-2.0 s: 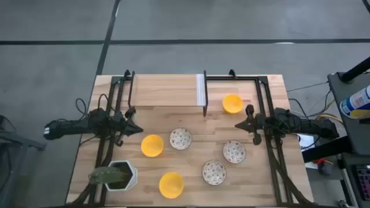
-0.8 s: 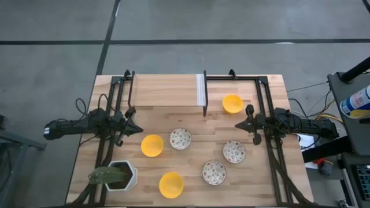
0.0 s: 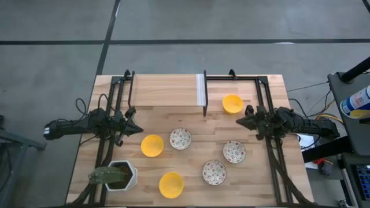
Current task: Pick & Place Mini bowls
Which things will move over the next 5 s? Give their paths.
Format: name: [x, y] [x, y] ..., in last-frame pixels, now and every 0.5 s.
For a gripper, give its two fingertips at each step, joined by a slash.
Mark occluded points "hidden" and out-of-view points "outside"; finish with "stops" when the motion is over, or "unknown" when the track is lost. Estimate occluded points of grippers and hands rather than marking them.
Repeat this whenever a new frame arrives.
robot's right gripper: [236, 121]/[236, 121] [237, 117]/[237, 117] [229, 133]/[230, 132] [233, 136]/[235, 133] [234, 142]/[236, 139] [236, 142]/[237, 139] [234, 145]/[236, 141] [232, 147]/[233, 143] [230, 143]/[230, 139] [235, 143]/[235, 139] [235, 143]/[235, 142]

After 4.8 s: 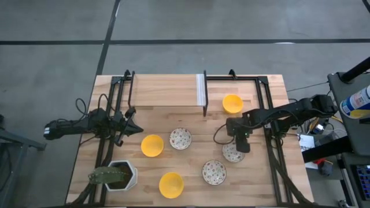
white speckled bowl: [234, 152] [229, 151] [215, 131] [199, 104] [192, 91] [191, 87] stops
robot's right gripper: [236, 144]/[236, 140] [234, 144]/[234, 144] [215, 123]/[215, 123] [203, 99]/[203, 99] [198, 85]/[198, 85] [198, 82]/[198, 82] [199, 82]/[199, 81] [197, 79]/[200, 77] [201, 99]/[201, 94] [204, 135]/[203, 129] [214, 154]/[212, 149]

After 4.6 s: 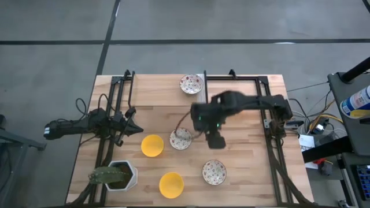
white speckled bowl: [214, 172] [214, 172] [215, 173] [216, 173] [207, 150] [199, 127] [195, 97] [195, 75] [193, 77] [193, 80] [193, 81]
robot's right gripper: [206, 140]/[205, 134] [214, 158]/[213, 153] [216, 164]/[215, 160] [216, 163]/[216, 162] [214, 157]/[214, 157] [205, 134]/[205, 134] [202, 87]/[202, 87] [204, 71]/[204, 71] [201, 76]/[201, 76] [202, 79]/[202, 79] [202, 79]/[202, 79]

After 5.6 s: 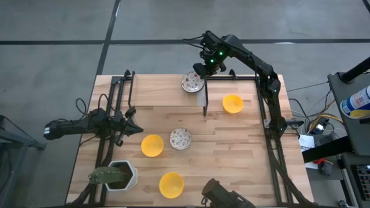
robot's right gripper: [200, 79]/[202, 79] [199, 75]/[201, 75] [202, 74]/[202, 74] [196, 85]/[196, 85] [187, 114]/[187, 114] [188, 139]/[186, 133] [187, 146]/[184, 141] [188, 149]/[186, 145] [188, 150]/[186, 146] [186, 148]/[186, 148] [182, 147]/[182, 147]

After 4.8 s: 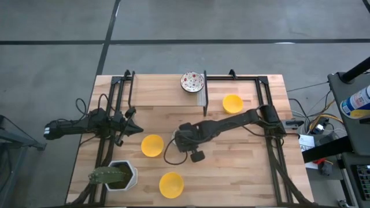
white speckled bowl: [182, 138] [176, 135] [176, 124] [186, 94] hidden hidden hidden hidden hidden [192, 80] [192, 80]
robot's right gripper: [186, 147]/[185, 147] [180, 144]/[180, 144] [180, 133]/[180, 133] [187, 107]/[187, 107] [192, 85]/[192, 85] [191, 87]/[191, 87] [190, 89]/[190, 88] [191, 91]/[192, 84] [204, 93]/[207, 86] [224, 110]/[226, 104] [231, 118]/[232, 112]

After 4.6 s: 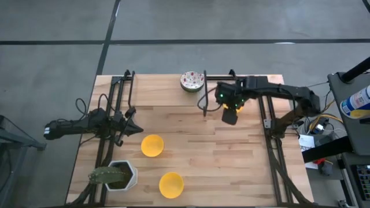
yellow bowl: [232, 104] [232, 104] [232, 104] [233, 105] [234, 110] [232, 116] [215, 118] [197, 125] [191, 127] [182, 135] [182, 139]
robot's left gripper: [142, 131]/[142, 131] [142, 131]/[142, 131] [142, 131]/[142, 131] [142, 131]/[142, 131] [142, 128]/[142, 128] [138, 117]/[138, 117] [136, 110]/[133, 110] [148, 112]/[146, 110] [154, 118]/[155, 115] [166, 129]/[169, 127] [168, 140]/[173, 138]
robot's right gripper: [225, 113]/[227, 107] [231, 117]/[233, 111] [230, 113]/[232, 107] [229, 116]/[231, 112] [233, 118]/[233, 118] [228, 126]/[228, 126] [216, 127]/[216, 127] [197, 139]/[197, 139] [195, 139]/[195, 139] [188, 149]/[188, 149] [187, 152]/[187, 152]

